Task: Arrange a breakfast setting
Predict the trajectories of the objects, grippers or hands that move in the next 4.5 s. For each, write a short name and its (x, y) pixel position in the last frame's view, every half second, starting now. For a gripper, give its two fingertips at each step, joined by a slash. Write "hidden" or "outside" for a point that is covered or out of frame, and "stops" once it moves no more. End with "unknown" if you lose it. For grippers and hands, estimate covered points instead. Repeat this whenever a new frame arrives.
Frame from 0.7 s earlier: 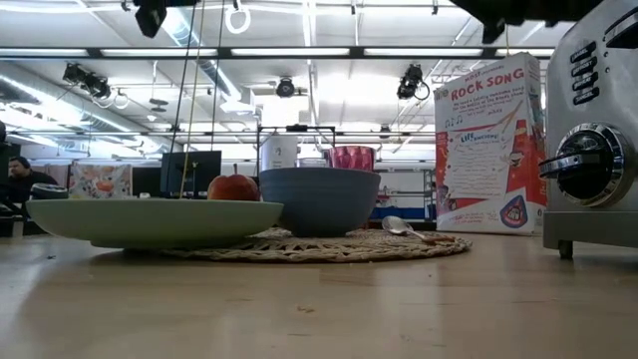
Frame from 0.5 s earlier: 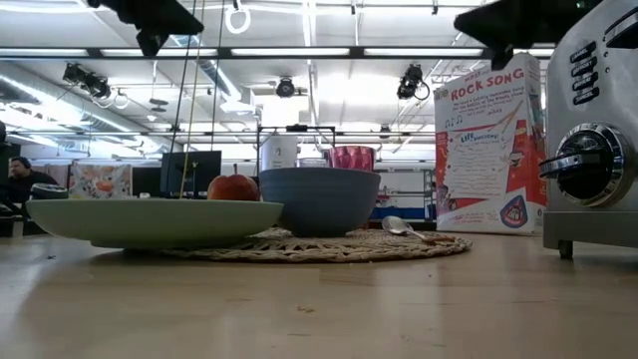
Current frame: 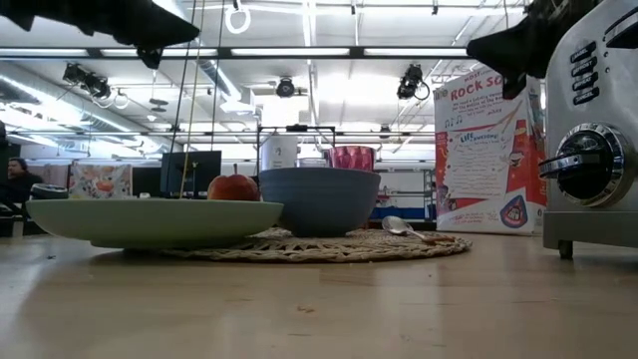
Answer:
robot's left gripper: (203, 35)/(203, 34) (173, 9)/(173, 8) (170, 16)/(170, 15) (179, 56)/(179, 55) (169, 55)/(168, 54) (170, 70)/(170, 70) stops
robot's right gripper: (466, 47)/(464, 50) (497, 34)/(494, 38) (502, 52)/(499, 56) (501, 84)/(498, 88) stops

